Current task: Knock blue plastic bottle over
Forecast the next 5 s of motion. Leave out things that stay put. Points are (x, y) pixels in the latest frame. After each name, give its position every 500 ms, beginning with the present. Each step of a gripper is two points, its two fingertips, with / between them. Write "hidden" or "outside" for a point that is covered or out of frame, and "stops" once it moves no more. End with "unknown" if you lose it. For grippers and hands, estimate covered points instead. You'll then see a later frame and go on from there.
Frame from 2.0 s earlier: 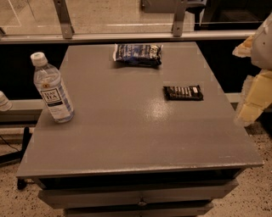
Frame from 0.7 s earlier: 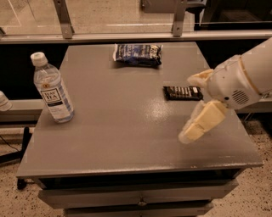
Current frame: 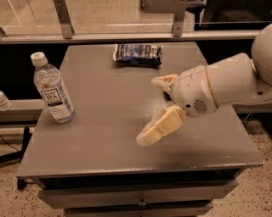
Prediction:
clear plastic bottle with blue label: (53, 90) (53, 90) (53, 90) (53, 90) (53, 90) (53, 90) (51, 91) (60, 89) (81, 82) (107, 78) (125, 86)
robot gripper with yellow fingers: (139, 142)/(152, 81) (136, 139)/(150, 79) (113, 130)/(131, 73) (84, 122)/(105, 70) (63, 123)/(86, 72) (47, 121)/(69, 77) (37, 111)/(54, 85) (48, 108)/(63, 83) (70, 100)/(84, 77) (99, 99)/(111, 72) (122, 108)/(130, 79)

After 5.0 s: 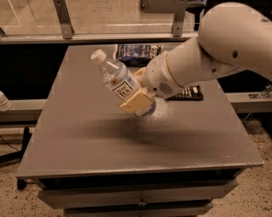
clear plastic bottle with blue label: (125, 86) (134, 100) (142, 107) (133, 105) (122, 101) (122, 108) (122, 114) (124, 115) stops
robot gripper with yellow fingers: (122, 108)/(130, 79) (134, 119)/(139, 90) (144, 125)/(147, 96) (134, 124)/(139, 94) (122, 121)/(127, 92) (117, 128)/(129, 88) (113, 136)/(131, 84) (121, 137)/(145, 81) (124, 136)/(149, 81) (126, 135)/(153, 81) (146, 119)/(171, 62)

